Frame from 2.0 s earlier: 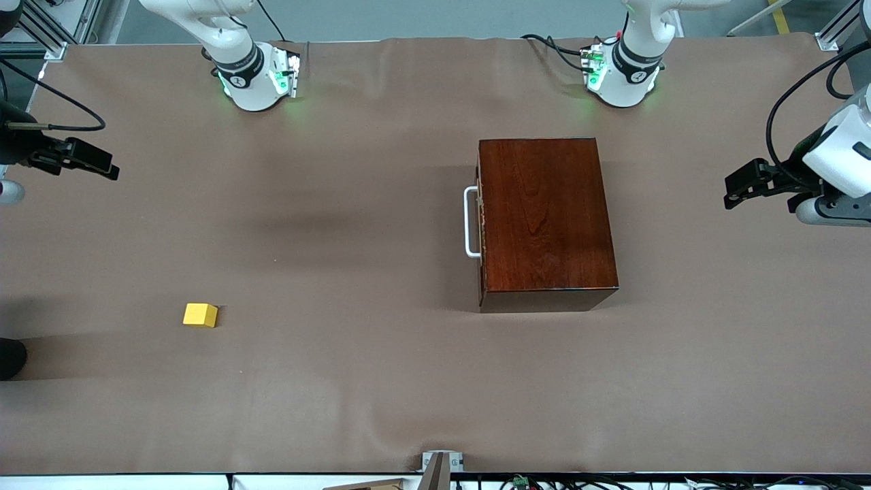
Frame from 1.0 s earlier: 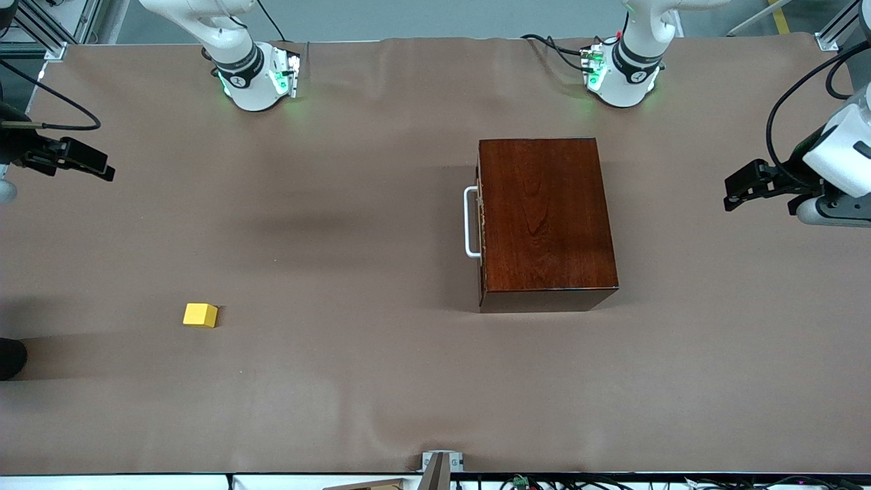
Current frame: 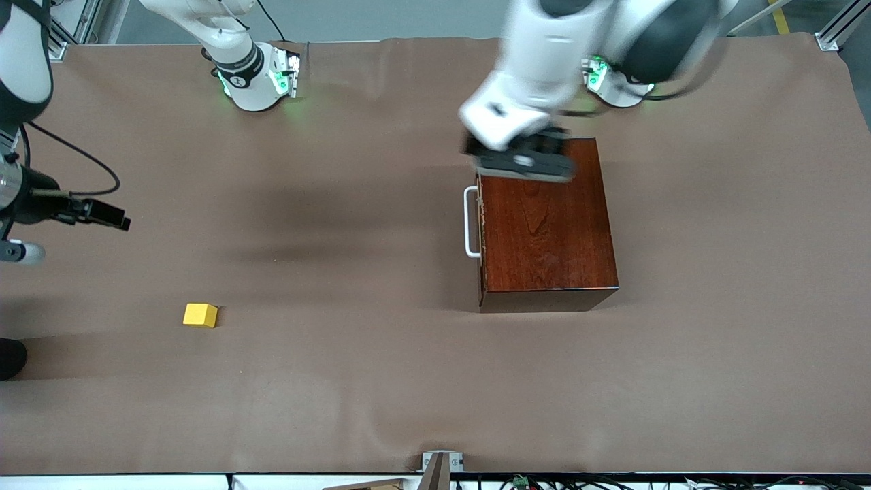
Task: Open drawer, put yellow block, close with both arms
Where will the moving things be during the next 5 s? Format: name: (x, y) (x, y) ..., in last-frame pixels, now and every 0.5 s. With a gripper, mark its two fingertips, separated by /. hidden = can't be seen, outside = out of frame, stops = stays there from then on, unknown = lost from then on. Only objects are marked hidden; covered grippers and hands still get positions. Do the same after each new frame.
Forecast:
wooden drawer with white handle: (536, 222) (536, 222) (536, 222) (536, 222) (535, 222) (532, 222) (524, 223) (510, 223) (490, 223) (470, 223) (468, 223)
robot's left gripper: (483, 165)/(535, 170) (412, 166)/(457, 168) (420, 198)/(459, 197) (428, 208)/(465, 208) (434, 214)/(470, 213) (428, 221)/(464, 218) (416, 227)/(453, 222) (404, 227)/(441, 223) (378, 221)/(416, 220) (360, 218)/(399, 219) (364, 219)/(404, 218)
robot's right gripper: (78, 219)/(127, 224) (102, 256)/(146, 262) (129, 290)/(169, 295) (149, 308)/(187, 313) (167, 317)/(203, 321) (183, 314)/(218, 318) (191, 315)/(212, 318) (190, 316)/(210, 318) (185, 311)/(207, 307) (179, 305)/(199, 295) (176, 312)/(193, 295)

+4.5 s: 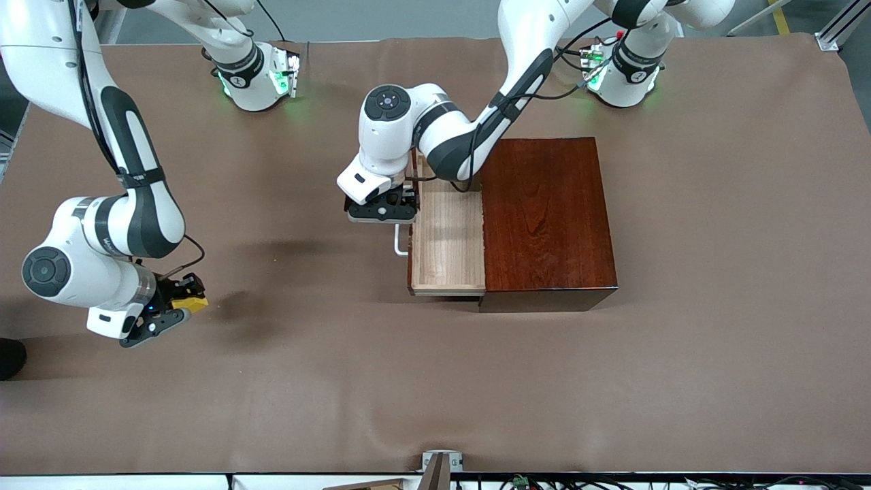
yellow block: (191, 302) (197, 307) (205, 312) (285, 303) (371, 271) (410, 243) (426, 234) (440, 228) (445, 229) stops
robot's left gripper: (360, 218)/(398, 219) (366, 219)/(406, 218) (469, 220)/(518, 205) (619, 208)/(674, 196) (690, 205)/(745, 201) (687, 207)/(740, 208) (690, 208)/(743, 209) (688, 208)/(741, 209) (687, 208)/(741, 209) (687, 210)/(740, 211) (671, 205)/(726, 209)
robot's right gripper: (179, 305)/(200, 294) (174, 313)/(192, 296) (197, 322)/(208, 299) (283, 316)/(286, 291) (370, 280)/(368, 256) (406, 250)/(403, 226) (434, 236)/(431, 214) (442, 236)/(439, 214) (447, 240)/(444, 207) (420, 250)/(421, 211) (311, 278)/(329, 237)

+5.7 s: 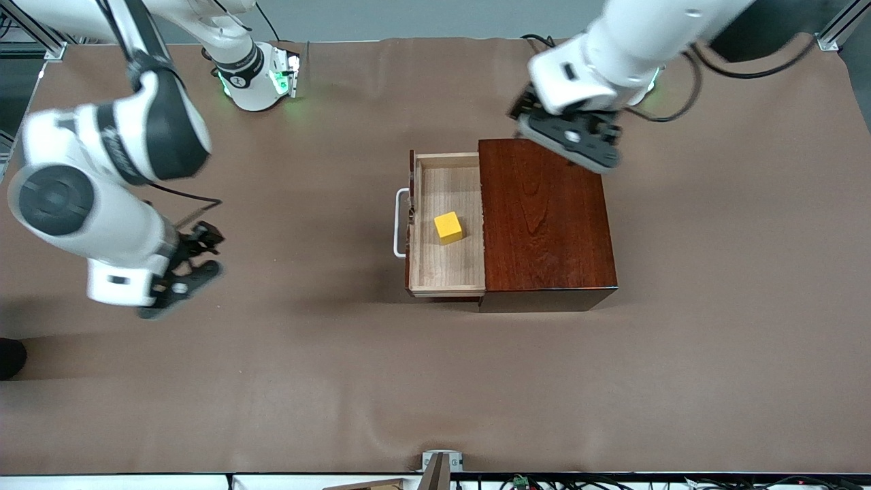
wooden drawer with white handle: (468, 223) (468, 223) (468, 223) (468, 223) (468, 223) (469, 223) (477, 223) (503, 223) (530, 222) stops
robot's left gripper: (519, 136)/(568, 161) (404, 142)/(432, 183) (382, 177)/(391, 218) (392, 185)/(395, 223) (392, 197)/(393, 233) (399, 205)/(399, 241) (410, 204)/(409, 239) (435, 201)/(434, 236) (467, 202)/(464, 238) (476, 201)/(473, 238) (447, 206)/(455, 239)
robot's right gripper: (169, 280)/(213, 251) (113, 226)/(172, 212) (63, 197)/(126, 192) (68, 172)/(122, 172) (57, 154)/(113, 154) (69, 170)/(123, 168) (75, 178)/(129, 178) (97, 191)/(150, 190) (69, 201)/(124, 206) (48, 199)/(103, 206) (44, 198)/(100, 204)

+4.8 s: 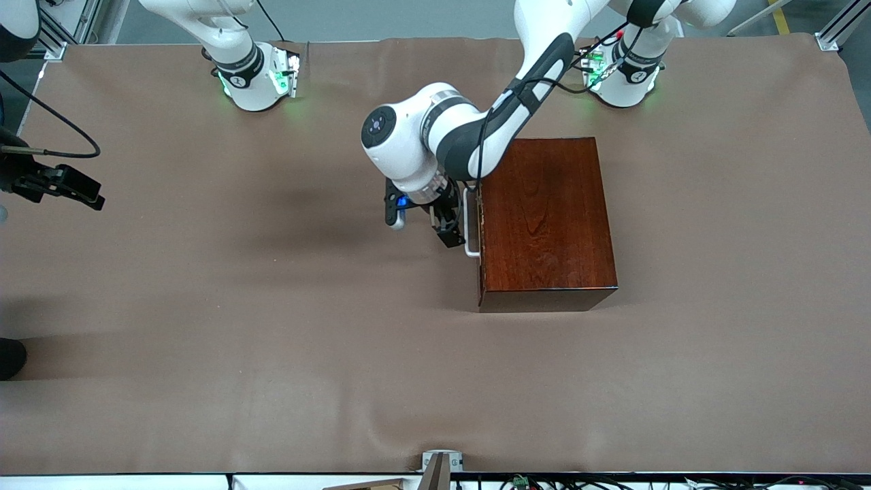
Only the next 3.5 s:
robot's left gripper: (460, 206)/(462, 241) (443, 202)/(477, 223) (566, 215)/(622, 219) (673, 214)/(730, 217) (705, 209)/(762, 216) (722, 212)/(779, 217) stops
robot's right gripper: (44, 198)/(100, 205) (46, 198)/(101, 204) (62, 194)/(117, 199) (75, 176)/(128, 178) (96, 167)/(151, 164) (78, 161)/(132, 162) stops

